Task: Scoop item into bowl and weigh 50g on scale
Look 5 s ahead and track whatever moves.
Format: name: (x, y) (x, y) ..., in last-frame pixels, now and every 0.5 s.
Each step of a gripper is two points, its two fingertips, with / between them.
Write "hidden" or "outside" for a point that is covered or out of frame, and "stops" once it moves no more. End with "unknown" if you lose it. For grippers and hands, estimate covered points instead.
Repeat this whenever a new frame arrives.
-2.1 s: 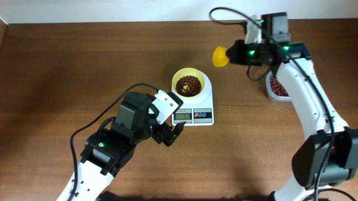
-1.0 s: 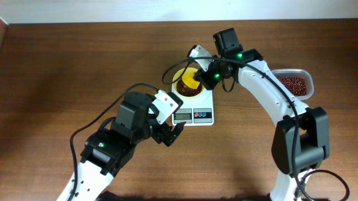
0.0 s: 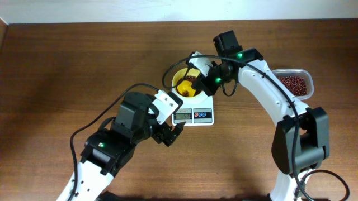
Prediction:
yellow measuring scoop: (191, 87) (198, 79) (198, 77) (197, 78) (198, 77) (198, 74) (199, 73) (200, 76) (205, 75) (214, 68) (267, 69)
robot's right gripper: (193, 87)/(193, 86) (199, 78)/(200, 78) (202, 75)/(202, 75) (199, 77)/(199, 77) (202, 76)/(202, 76) (203, 75)/(203, 75) (203, 75)/(203, 75) (205, 74)/(205, 74) (202, 80)/(202, 80) (213, 67)/(214, 67) (283, 69)/(283, 69)

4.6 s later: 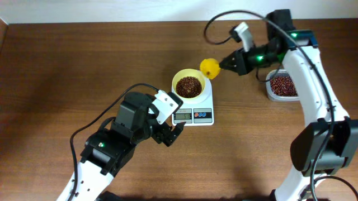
yellow measuring scoop: (215, 67) (280, 70) (315, 72) (302, 77) (291, 85) (290, 92) stops
robot's right gripper: (222, 65)/(222, 65) (298, 75)/(298, 75) (317, 68)/(317, 68) (300, 69)/(301, 69) (289, 73)/(298, 88) (282, 87)/(303, 106) (294, 79)/(327, 87) (297, 79)/(331, 84) stops

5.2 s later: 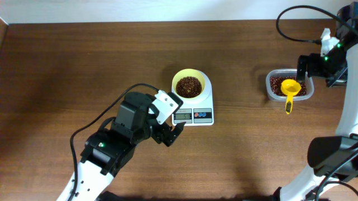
robot's left gripper: (162, 101)/(184, 123) (164, 105)/(187, 119) (167, 119)/(193, 122) (169, 120)/(196, 122) (170, 120)/(197, 122) (171, 107)/(198, 110) (171, 105)/(198, 109) (171, 105)/(198, 109) (138, 120)/(165, 124) (116, 118)/(144, 123) (106, 121)/(136, 124)

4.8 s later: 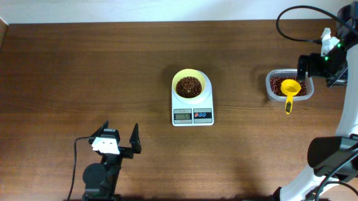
robot's right gripper: (298, 79)/(332, 84) (298, 79)/(332, 84) (298, 79)/(332, 84) (293, 63)/(324, 71) (259, 38)/(289, 42) (260, 68)/(289, 73) (270, 99)/(300, 102) (269, 116)/(299, 118) (267, 120)/(298, 122) stops

